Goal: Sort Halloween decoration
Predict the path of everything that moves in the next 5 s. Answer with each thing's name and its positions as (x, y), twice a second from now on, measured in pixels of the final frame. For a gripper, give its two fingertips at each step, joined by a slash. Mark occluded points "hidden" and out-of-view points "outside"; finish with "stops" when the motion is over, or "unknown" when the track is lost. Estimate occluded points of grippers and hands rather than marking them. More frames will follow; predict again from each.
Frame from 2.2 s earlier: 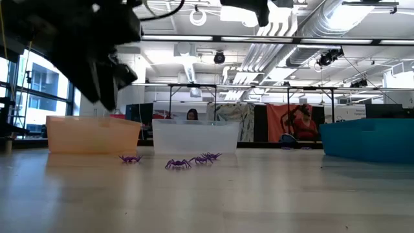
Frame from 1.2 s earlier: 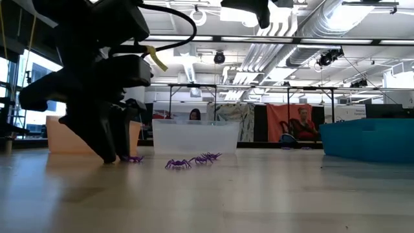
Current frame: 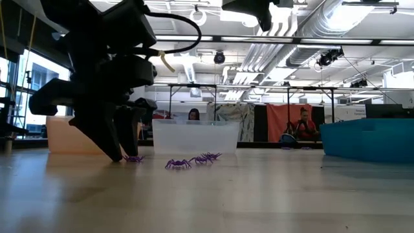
purple toy spider: (133, 159) (135, 159) (131, 117) hidden hidden hidden hidden hidden hidden hidden hidden
robot's left gripper: (133, 158)/(119, 160) (126, 164)/(120, 164) (124, 118)/(124, 118) outside (176, 8)/(176, 8) (189, 99)/(189, 99) (180, 138)/(180, 138) (174, 127)/(178, 126) (100, 83)/(99, 78) outside outside
robot's right gripper: outside/(222, 8) outside/(222, 8) outside/(222, 7) outside outside outside outside outside outside outside outside

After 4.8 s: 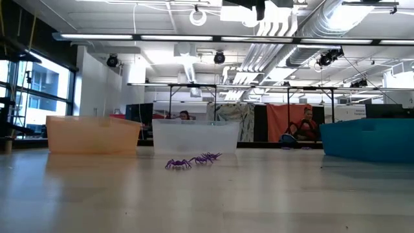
robot's left gripper: outside outside outside outside outside outside outside (198, 29)/(198, 29) (194, 123)/(194, 123) (187, 131)/(190, 129) (193, 41)/(198, 29)

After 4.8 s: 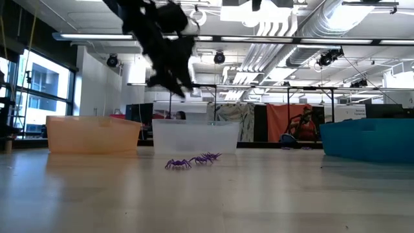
purple toy spider: (211, 157) (211, 157) (211, 157) (211, 157) (211, 157) (211, 157) (222, 146) (245, 154) stops
robot's left gripper: (184, 101)/(191, 95) outside outside outside outside outside outside outside outside stops
robot's right gripper: outside outside outside (222, 93)/(218, 96) (225, 148)/(220, 146) (221, 158)/(217, 155) (218, 156)/(217, 156) (245, 108)/(245, 108) (265, 129)/(266, 130) (253, 154)/(252, 154) (250, 153)/(249, 151)

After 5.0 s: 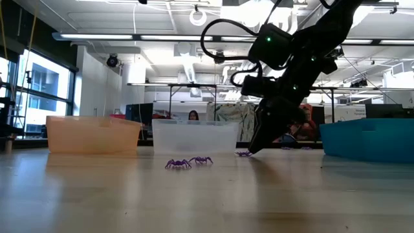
purple toy spider: (245, 154) (245, 154) (246, 144) (248, 131) (240, 106) (225, 73) (211, 40) hidden hidden hidden hidden
robot's right gripper: (250, 153)/(249, 151) (251, 153)/(248, 151) (247, 159)/(246, 157) (254, 153)/(254, 153) (260, 76)/(260, 76) outside (225, 14)/(225, 14) (202, 106)/(202, 106) (202, 128)/(205, 129) (205, 61)/(210, 70) outside/(234, 10)

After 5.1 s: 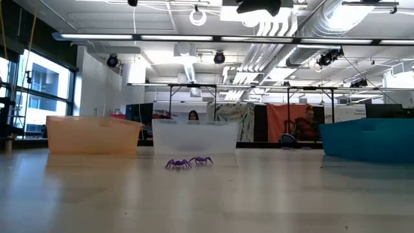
purple toy spider: (178, 164) (178, 164) (178, 164) (180, 164) (191, 165) (190, 148) (177, 81) hidden hidden (192, 82) hidden
robot's left gripper: outside (172, 28)/(167, 13) (170, 124)/(148, 121) (174, 162)/(157, 165) (184, 171)/(174, 173) (163, 173)/(163, 173) (170, 62)/(170, 62) outside (174, 0)/(174, 0) (186, 99)/(186, 99) (181, 139)/(181, 139)
robot's right gripper: (236, 1)/(237, 12) (261, 2)/(262, 11) (268, 6)/(269, 14) (270, 8)/(271, 16) (269, 9)/(271, 17) (269, 9)/(271, 17) (268, 8)/(269, 15) outside outside outside outside/(238, 1)

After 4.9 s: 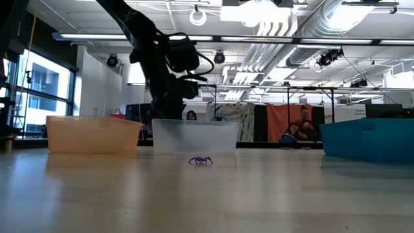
purple toy spider: (201, 160) (201, 160) (201, 160) (201, 160) (201, 160) (201, 160) (199, 160) (206, 156) (242, 125) (273, 61) hidden
robot's left gripper: (180, 138)/(180, 138) (179, 125)/(183, 122) (180, 6)/outside outside outside outside outside outside outside outside outside
robot's right gripper: outside outside/(237, 5) outside outside (219, 63)/(217, 71) (216, 147)/(214, 147) (210, 156)/(210, 156) (207, 167)/(207, 166) (239, 114)/(239, 114) (290, 83)/(290, 83) outside

